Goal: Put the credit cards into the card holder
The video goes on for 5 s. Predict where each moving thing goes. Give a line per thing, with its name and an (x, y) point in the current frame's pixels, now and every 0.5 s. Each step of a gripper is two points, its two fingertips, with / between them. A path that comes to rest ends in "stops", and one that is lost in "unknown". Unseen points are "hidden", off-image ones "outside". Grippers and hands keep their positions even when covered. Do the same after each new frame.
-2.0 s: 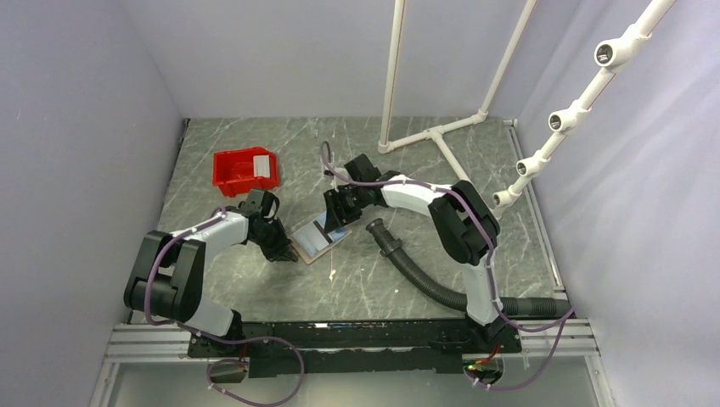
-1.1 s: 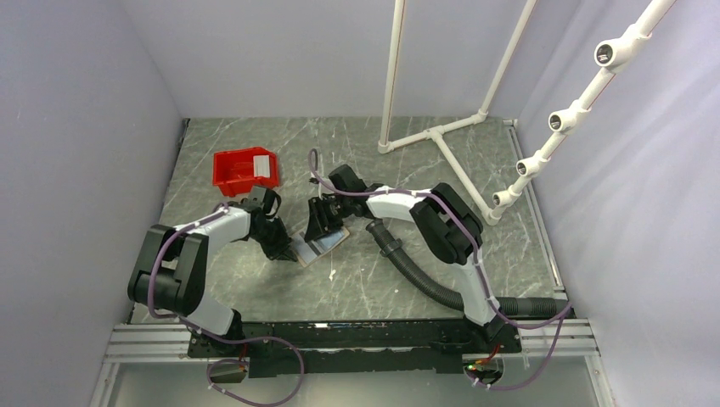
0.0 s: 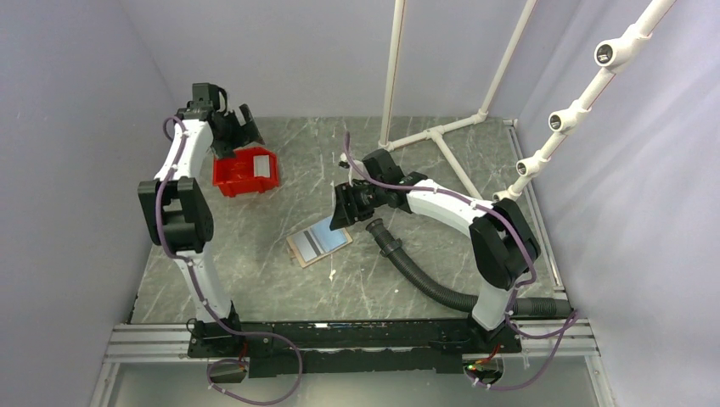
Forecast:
silver card with black stripe: (261, 166) (261, 166) (261, 166) (262, 166) (263, 165) (260, 165) (253, 164) (252, 172) (309, 240) (311, 244) (313, 248)
robot's left gripper: (238, 156)/(263, 142) (246, 168)/(269, 154) (252, 169)/(272, 156) (255, 166)/(267, 160) (258, 166)/(263, 163) (258, 163)/(261, 161) (255, 163)/(255, 163) (244, 152)/(244, 152) (309, 236)/(309, 236) (313, 238)/(313, 238) (309, 242)/(309, 242)
robot's right gripper: (331, 227)/(342, 223) (334, 225)/(344, 221) (334, 225)/(344, 221) (333, 224)/(343, 221) (333, 224)/(343, 220) (332, 225)/(342, 222) (332, 226)/(342, 222) (335, 228)/(346, 224) (336, 240)/(337, 240) stops

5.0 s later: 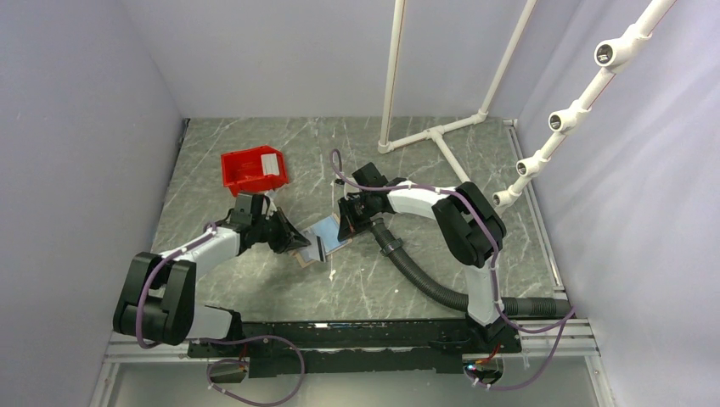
silver card with black stripe: (313, 248) (314, 250) (312, 245) (313, 242) (315, 240) (314, 239) (319, 237) (320, 236) (321, 233) stops
robot's left gripper: (309, 242)/(309, 242) (308, 247)/(308, 247) (307, 242)/(307, 242) (306, 240)/(306, 240) (308, 239)/(308, 239) (306, 240)/(306, 240) (313, 237)/(313, 237) (313, 236)/(313, 236) (318, 228)/(318, 228) (316, 234)/(316, 234) (320, 235)/(320, 235)
robot's right gripper: (339, 239)/(339, 239) (339, 239)/(339, 239) (339, 239)/(339, 239) (339, 239)/(339, 239) (339, 239)/(339, 239) (338, 239)/(338, 239) (336, 240)/(336, 240) (339, 229)/(342, 229) (337, 231)/(338, 231) (334, 230)/(338, 229) (334, 225)/(336, 224)

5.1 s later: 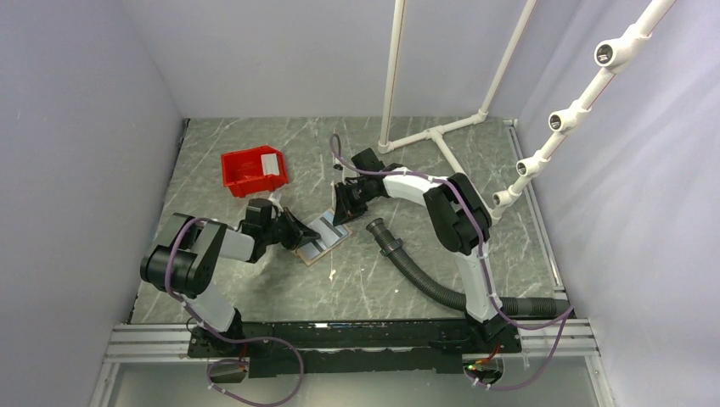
robot's left gripper: (319, 235)/(319, 235) (320, 228)/(320, 228) (310, 228)/(317, 222) (320, 229)/(320, 229) (319, 231)/(319, 231) (319, 232)/(319, 232) (319, 233)/(319, 233) (308, 235)/(315, 229) (280, 236)/(289, 226) (278, 235)/(288, 225) (273, 227)/(283, 215)
robot's right gripper: (333, 225)/(336, 224) (331, 223)/(334, 223) (331, 221)/(339, 220) (332, 222)/(337, 222) (332, 222)/(338, 222) (330, 225)/(337, 224) (324, 227)/(330, 226) (319, 231)/(325, 230) (307, 237)/(314, 235) (312, 239)/(322, 236) (330, 227)/(341, 223)

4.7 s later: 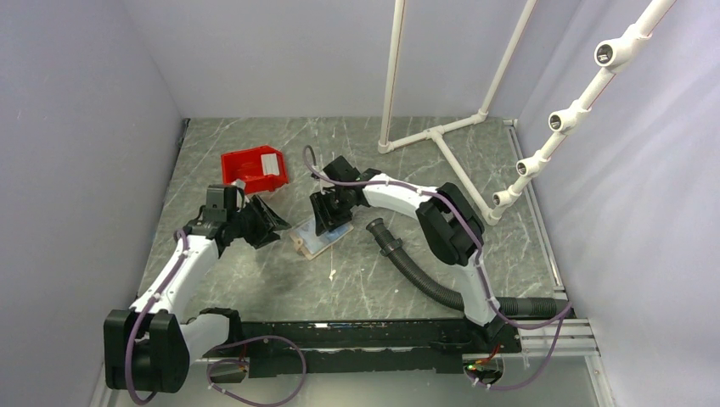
gold card with black stripe: hidden hidden hidden hidden hidden hidden hidden hidden hidden (266, 160) (277, 148)
robot's left gripper: (279, 235)/(289, 225) (263, 208)/(273, 196) (256, 189)/(271, 168) (246, 174)/(263, 154) (241, 168)/(260, 149) (251, 168)/(271, 151) (262, 171)/(281, 155) (268, 166)/(279, 155) (272, 163)/(275, 160) (265, 160)/(265, 160) (279, 143)/(279, 143)
robot's right gripper: (318, 234)/(328, 230) (344, 217)/(358, 211) (336, 219)/(344, 217) (333, 235)/(342, 233) (326, 226)/(336, 222) (329, 224)/(339, 221) (331, 225)/(341, 222) (331, 226)/(340, 223) (331, 226)/(340, 223) (330, 227)/(339, 224) (332, 216)/(343, 214)

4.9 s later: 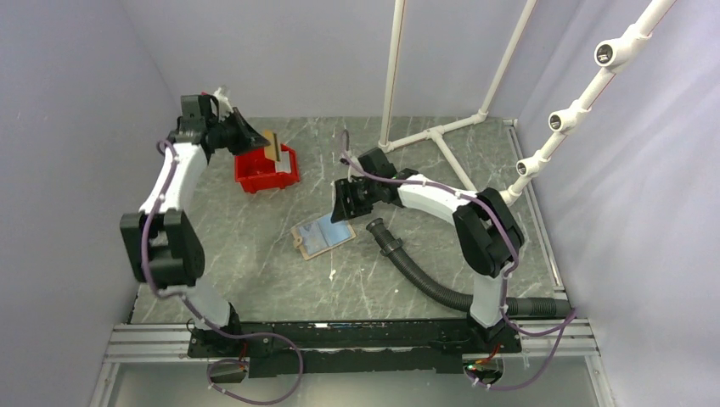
gold card with black stripe: (271, 145) (316, 170) (326, 171) (338, 175) (342, 196) (339, 229) (337, 238) (334, 238) (332, 238) (325, 231) (320, 230)
robot's left gripper: (270, 143)/(270, 143) (324, 180)/(324, 180) (321, 167)/(321, 167) (327, 170)/(327, 170) (325, 214)/(327, 212) (314, 241)/(314, 241) (310, 248)/(310, 248) stops
robot's right gripper: (332, 220)/(343, 218) (335, 187)/(342, 191) (337, 183)/(340, 187) (341, 181)/(341, 181) (352, 210)/(352, 210) (348, 237)/(348, 237) (346, 237)/(346, 237) (345, 236)/(345, 236) (343, 239)/(343, 239) (336, 233)/(336, 233) (330, 234)/(330, 234)

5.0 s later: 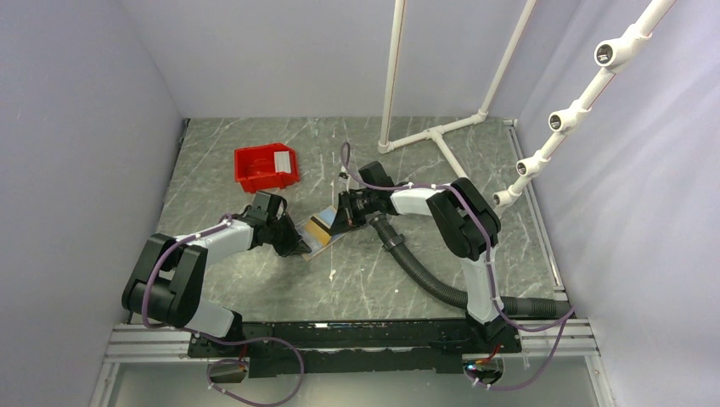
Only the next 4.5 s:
robot's left gripper: (309, 249)/(309, 249) (308, 251)/(308, 251) (308, 251)/(308, 251) (305, 247)/(305, 247) (293, 244)/(293, 244) (291, 247)/(291, 247) (294, 241)/(294, 241) (295, 244)/(295, 244) (296, 240)/(296, 240) (288, 234)/(293, 231)
robot's right gripper: (330, 234)/(330, 234) (329, 232)/(329, 232) (328, 231)/(328, 231) (327, 235)/(329, 235) (326, 233)/(333, 231) (329, 230)/(340, 225) (323, 218)/(331, 214) (320, 226)/(329, 222) (312, 236)/(321, 232) (315, 235)/(331, 224)

